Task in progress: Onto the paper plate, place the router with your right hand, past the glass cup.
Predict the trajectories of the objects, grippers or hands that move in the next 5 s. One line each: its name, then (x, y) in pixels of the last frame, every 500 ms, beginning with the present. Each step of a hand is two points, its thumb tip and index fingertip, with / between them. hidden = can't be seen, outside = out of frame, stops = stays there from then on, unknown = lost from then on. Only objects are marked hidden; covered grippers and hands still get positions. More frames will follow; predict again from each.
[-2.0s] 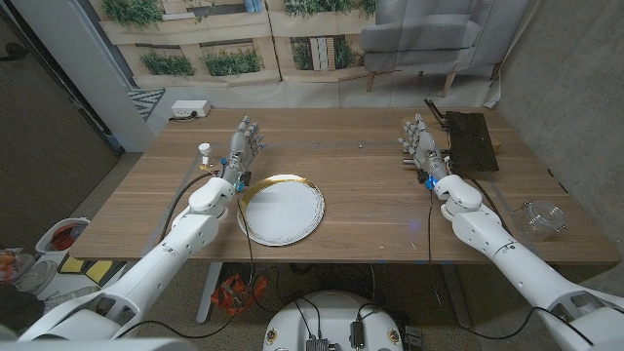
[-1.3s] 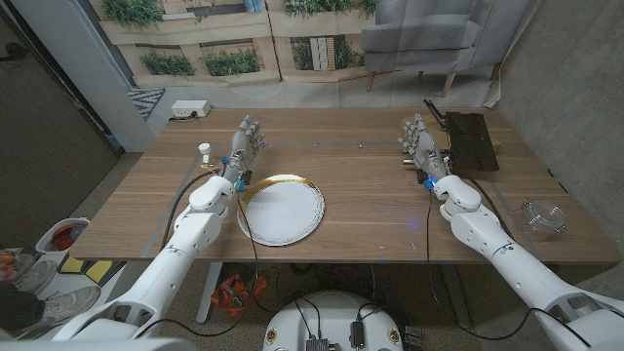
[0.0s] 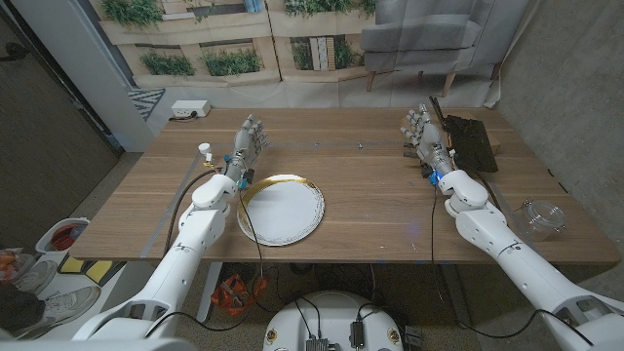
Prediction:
clear glass cup: (539, 220) (539, 220) (539, 220) (540, 220) (543, 220) (547, 220) (555, 219) (554, 220) (554, 220) (554, 220) hidden
right robot hand: (422, 104)/(410, 112) (429, 101)/(416, 109) (434, 99)/(422, 106) (438, 98)/(426, 104) (442, 98)/(430, 104) (445, 98)/(435, 105) (449, 99)/(441, 109) (454, 101)/(447, 112) (459, 102)/(453, 116) (465, 104)/(462, 118) (471, 107)/(471, 121)

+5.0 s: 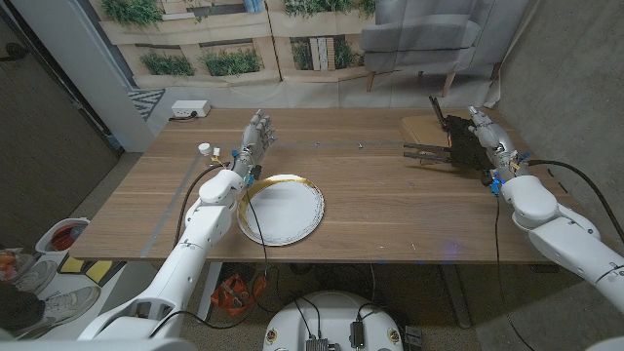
right robot hand: (471, 107)/(471, 121) (478, 110)/(480, 123) (485, 113)/(488, 126) (489, 117)/(495, 128) (494, 119)/(503, 131) (499, 122)/(508, 135) (504, 125)/(512, 141) (507, 131)/(510, 157) (508, 135)/(504, 167) (507, 138)/(496, 173) (504, 139)/(489, 173)

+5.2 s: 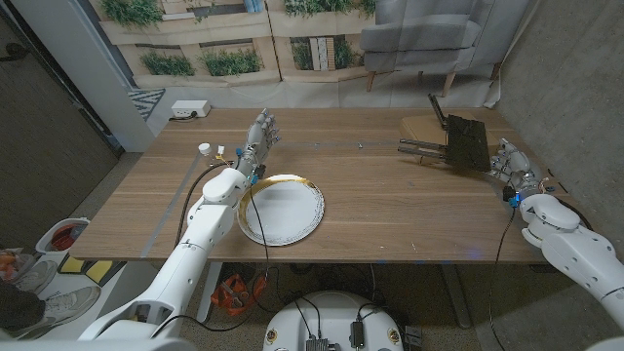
right robot hand: (502, 139)/(487, 173) (500, 140)/(476, 175) (494, 143)/(471, 179) (488, 144)/(468, 178) (480, 145)/(464, 178) (475, 152)/(464, 179) (472, 156)/(467, 179) (470, 157)/(470, 177) (472, 155)/(473, 175) (470, 153)/(471, 172) (468, 151)/(470, 170)

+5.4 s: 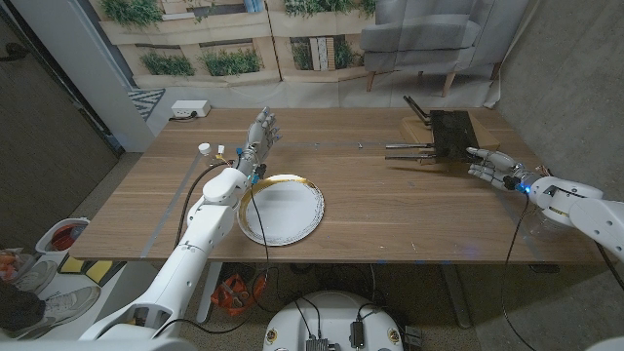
black router with antennas: (451, 137) (443, 135) (435, 134) (426, 133) (414, 135) (403, 137) (392, 141) (385, 146) (377, 151) (369, 154) (363, 159)
clear glass cup: (548, 221) (547, 221) (546, 220) (544, 219) (542, 218) (539, 216) (536, 213) (534, 211) (530, 209) (525, 209) (518, 210)
right robot hand: (467, 149)/(469, 168) (461, 147)/(464, 165) (454, 144)/(459, 162) (448, 142)/(453, 160) (438, 143)/(444, 160) (429, 144)/(435, 161) (421, 147)/(427, 162) (415, 152)/(422, 165) (408, 154)/(416, 167) (402, 157)/(409, 169) (397, 160)/(404, 171)

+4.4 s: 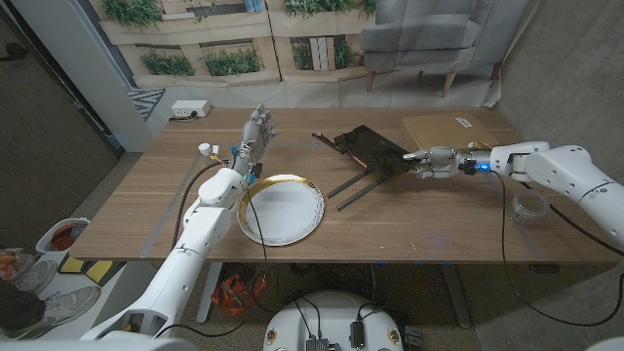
black router with antennas: (371, 153) (365, 158) (357, 161) (350, 164) (342, 167) (334, 171) (326, 175) (319, 180) (311, 181) (304, 184) (298, 188)
clear glass cup: (527, 209) (519, 210) (513, 211) (507, 211) (503, 212) (499, 213) (493, 214) (487, 214) (482, 214) (475, 214) (470, 214)
right robot hand: (403, 156)/(410, 169) (398, 159)/(406, 171) (392, 162)/(400, 174) (384, 164)/(392, 175) (376, 166)/(384, 177) (369, 169)/(378, 180) (362, 173)/(371, 183) (356, 175)/(365, 185) (349, 176)/(358, 186) (341, 178)/(351, 188) (335, 181)/(345, 190)

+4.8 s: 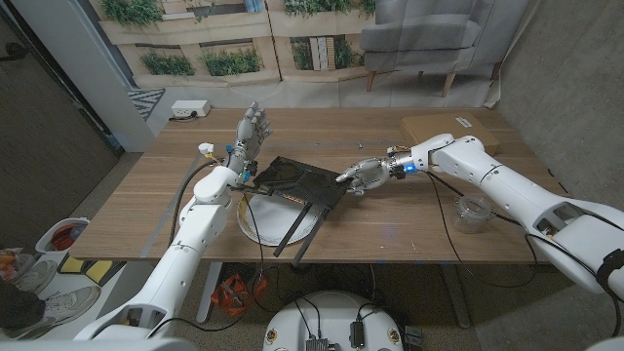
black router with antennas: (300, 186) (295, 190) (294, 193) (295, 196) stops
right robot hand: (336, 179)/(346, 189) (332, 183)/(342, 192) (330, 186)/(341, 195) (330, 188)/(340, 197) (330, 191)/(341, 198) (330, 192)/(342, 198) (331, 193)/(344, 200) (329, 192)/(343, 202) (331, 191)/(344, 201) (334, 185)/(343, 200) (336, 178)/(342, 198)

